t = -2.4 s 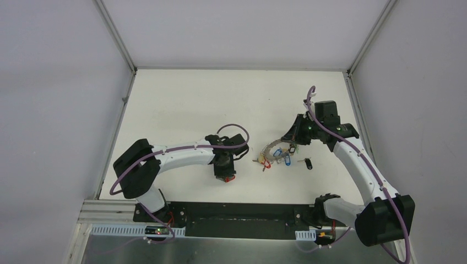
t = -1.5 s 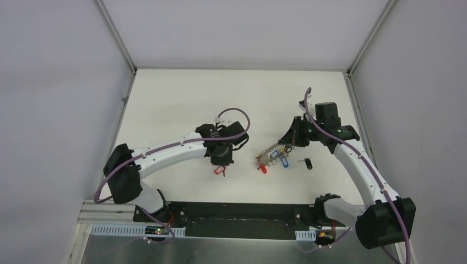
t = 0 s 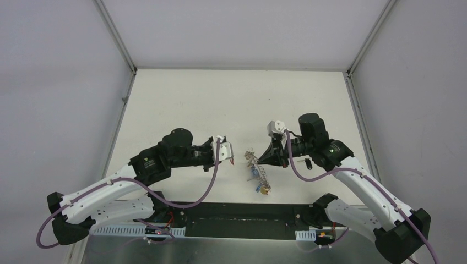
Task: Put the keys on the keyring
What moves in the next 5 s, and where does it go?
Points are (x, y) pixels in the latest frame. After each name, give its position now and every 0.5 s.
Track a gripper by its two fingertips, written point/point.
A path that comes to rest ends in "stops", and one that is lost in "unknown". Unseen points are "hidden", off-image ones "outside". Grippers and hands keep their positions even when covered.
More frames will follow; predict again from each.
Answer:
key with red tag: (232, 160) (239, 162) (242, 165) (245, 166) hidden hidden hidden hidden hidden hidden hidden
robot's left gripper: (231, 155)/(231, 155) (239, 159)/(239, 159) (243, 161)/(243, 161) (245, 162)/(245, 162) (248, 165)/(248, 165) (252, 165)/(252, 165) (254, 168)/(254, 168) stops

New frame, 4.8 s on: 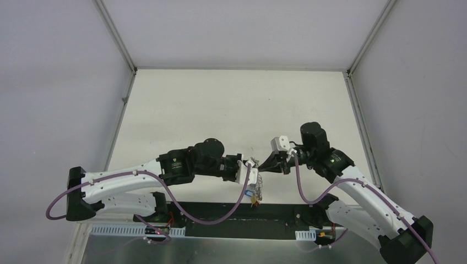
robot's right gripper: (257, 170)/(257, 170) (256, 169)/(256, 169) (256, 169)/(256, 169) (256, 169)/(256, 169) (257, 169)/(257, 169) (257, 169)/(257, 169) (257, 169)/(257, 169) (257, 169)/(257, 169) (257, 168)/(257, 168) (259, 179)/(259, 179) (260, 180)/(260, 180)

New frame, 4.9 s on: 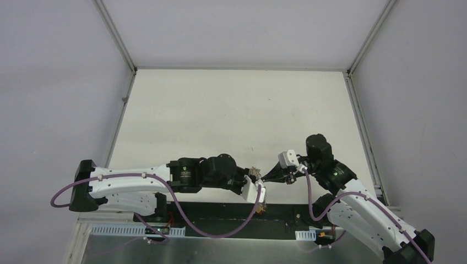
large metal keyring with tagged keys: (258, 189) (257, 189) (257, 189) (257, 188) (256, 186) (257, 185) (257, 180) stops
key with red tag: hidden hidden (252, 175) (251, 174) (251, 172) (251, 171) (253, 169) (255, 167) stops
robot's left gripper: (253, 178)/(253, 178) (256, 179)/(256, 179) (256, 181)/(256, 181) (256, 180)/(256, 180) (255, 178)/(255, 178) (255, 177)/(255, 177) (256, 176)/(256, 176) (256, 169)/(255, 182) (244, 144)/(254, 169) (241, 139)/(251, 156) (249, 160)/(250, 172)
robot's right gripper: (260, 180)/(260, 180) (260, 180)/(260, 180) (260, 180)/(260, 180) (260, 178)/(260, 178) (260, 175)/(260, 175) (260, 173)/(260, 173) (260, 170)/(260, 170) (260, 163)/(260, 163) stops

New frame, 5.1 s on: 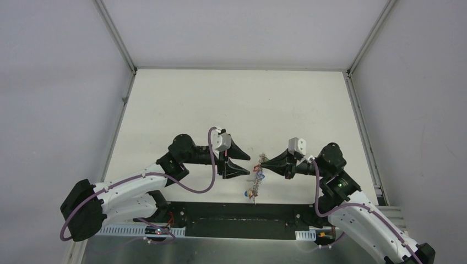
large metal keyring with tagged keys: (257, 177) (258, 178) (258, 178) (258, 178) (255, 177) (249, 174) (241, 169) (237, 166) (237, 166) (238, 168) (239, 172)
key with red tag: (257, 168) (256, 169) (256, 169) (256, 170) (253, 169) (246, 164) (240, 158) hidden hidden (236, 158) hidden
robot's left gripper: (250, 159)/(250, 170) (254, 162)/(253, 170) (258, 163)/(258, 167) (259, 165)/(259, 168) (259, 165)/(259, 165) (249, 162)/(249, 162) (242, 153)/(242, 153) (236, 154)/(236, 154) (238, 155)/(238, 155) stops
robot's right gripper: (260, 165)/(260, 165) (260, 165)/(260, 165) (260, 165)/(260, 165) (260, 165)/(260, 165) (260, 165)/(260, 165) (260, 167)/(266, 148) (257, 167)/(261, 145) (251, 156)/(253, 145) (244, 155)/(244, 149) (241, 156)/(241, 151) (239, 157)/(239, 157)

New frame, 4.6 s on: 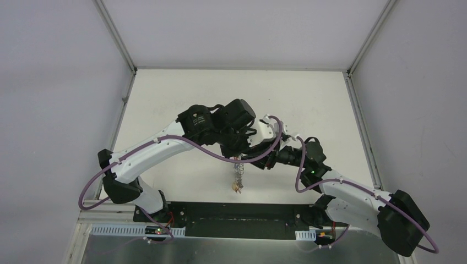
large metal keyring with tagged keys: (239, 168) (239, 172) (240, 171) (244, 173) (243, 172) (242, 174) (242, 174) (239, 172) (236, 171) (232, 171) (229, 170)
robot's left gripper: (239, 155)/(239, 155) (240, 157)/(240, 157) (241, 150)/(244, 160) (231, 143)/(238, 156) (241, 156)/(241, 167) (242, 156)/(242, 164) (246, 159)/(246, 159) (243, 159)/(243, 159) (236, 157)/(236, 157) (234, 159)/(234, 159) (230, 159)/(230, 159)
robot's right gripper: (241, 157)/(241, 152) (239, 158)/(239, 158) (243, 160)/(243, 160) (245, 160)/(245, 160) (246, 160)/(246, 160) (246, 161)/(246, 161) (246, 161)/(246, 161) (247, 164)/(249, 149) (248, 164)/(251, 148) (242, 163)/(243, 153) (234, 166)/(233, 159)

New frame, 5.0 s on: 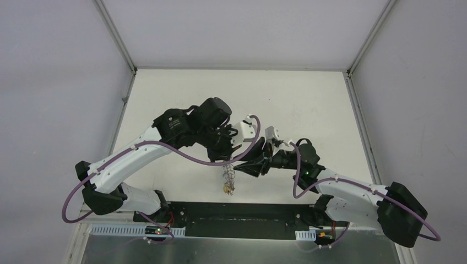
large metal keyring with tagged keys: (229, 170) (231, 176) (230, 176) (232, 177) stops
robot's left gripper: (230, 159)/(230, 159) (230, 160)/(230, 160) (230, 159)/(230, 161) (231, 147)/(236, 163) (220, 141)/(234, 151) (216, 166)/(225, 162) (221, 168)/(227, 163) (219, 164)/(224, 158) (226, 160)/(229, 157) (230, 160)/(232, 158) (231, 161)/(231, 161)

